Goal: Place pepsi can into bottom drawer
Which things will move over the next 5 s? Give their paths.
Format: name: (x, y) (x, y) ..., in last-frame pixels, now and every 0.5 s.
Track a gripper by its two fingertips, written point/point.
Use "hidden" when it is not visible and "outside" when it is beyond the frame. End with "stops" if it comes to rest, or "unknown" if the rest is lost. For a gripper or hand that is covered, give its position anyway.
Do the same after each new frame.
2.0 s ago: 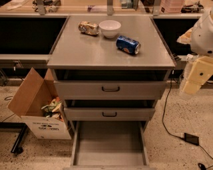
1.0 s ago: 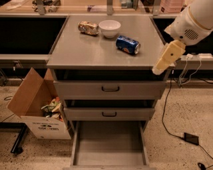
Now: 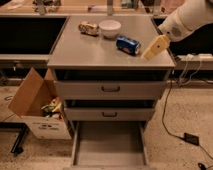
blue pepsi can: (128, 45) (128, 45) (128, 45) (128, 45) (128, 45) (128, 45) (128, 45) (129, 44) (129, 43) (131, 42) (131, 50)
robot gripper: (142, 60)/(159, 29) (138, 52)/(158, 28) (134, 47)/(153, 29) (129, 48)/(147, 31) (125, 50)/(142, 34) (124, 53)/(138, 37) (124, 54)/(135, 39) (126, 52)/(133, 40) (128, 51)/(133, 39) (130, 50)/(135, 37) (131, 59)/(135, 45)

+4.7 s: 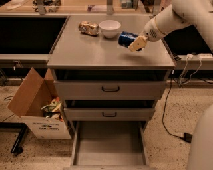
blue pepsi can: (131, 41) (131, 55) (131, 68) (131, 88) (130, 97) (130, 112) (130, 122) (128, 129) (124, 139) (119, 150) (117, 153)
robot gripper: (130, 50)/(135, 37) (131, 64)/(135, 49) (132, 78)/(134, 62) (132, 98)/(134, 81) (132, 107)/(133, 90) (132, 121)/(133, 105) (131, 130)/(132, 116) (130, 137)/(131, 123) (126, 147)/(126, 133) (120, 158)/(121, 145) (118, 160)/(119, 148)

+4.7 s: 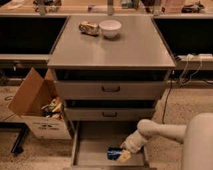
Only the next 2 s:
blue pepsi can: (117, 154) (116, 152) (116, 151) (115, 149) (114, 149)
robot gripper: (118, 161)/(120, 149) (117, 159)/(119, 147) (116, 157)/(118, 146) (115, 156)/(117, 145) (114, 156)/(116, 145)

